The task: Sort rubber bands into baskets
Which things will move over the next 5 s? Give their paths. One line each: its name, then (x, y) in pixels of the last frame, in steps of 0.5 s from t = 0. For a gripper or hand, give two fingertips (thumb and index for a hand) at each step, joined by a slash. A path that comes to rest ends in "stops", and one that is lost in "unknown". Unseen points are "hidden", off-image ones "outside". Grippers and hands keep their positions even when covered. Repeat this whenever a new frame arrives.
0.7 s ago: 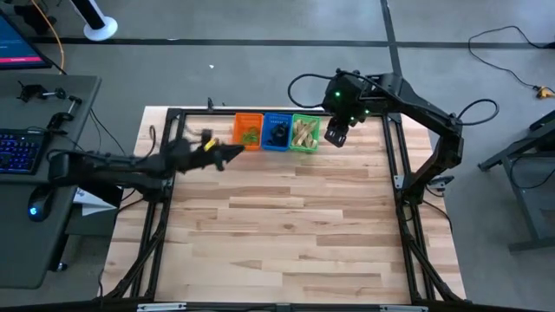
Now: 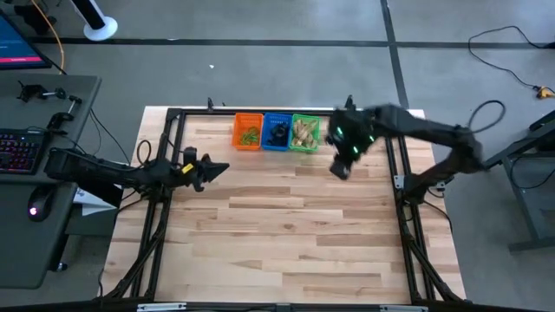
robot's left gripper: (230, 165)/(230, 165) (231, 168)/(231, 168) (230, 168)/(230, 168) (221, 163)/(221, 163) (221, 172)/(221, 172) (217, 167)/(217, 167) (217, 167)/(217, 167) (217, 167)/(217, 167) (218, 178)/(218, 178) (218, 186)/(218, 186) (218, 186)/(218, 186)
robot's right gripper: (333, 167)/(333, 167) (333, 191)/(333, 191) (334, 196)/(334, 196) (341, 198)/(341, 198) (342, 198)/(342, 198) (350, 184)/(350, 184) stops

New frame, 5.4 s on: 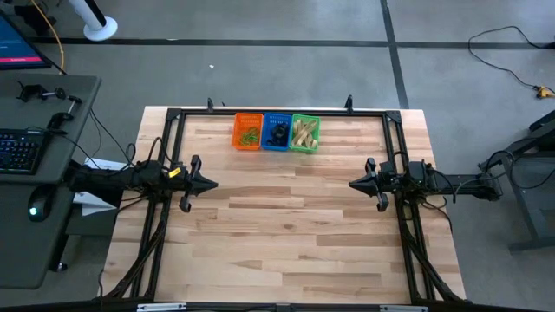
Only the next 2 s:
human hand: outside (25, 207)/(40, 209) (22, 200)/(40, 186) (24, 204)/(36, 188) (24, 204)/(34, 190)

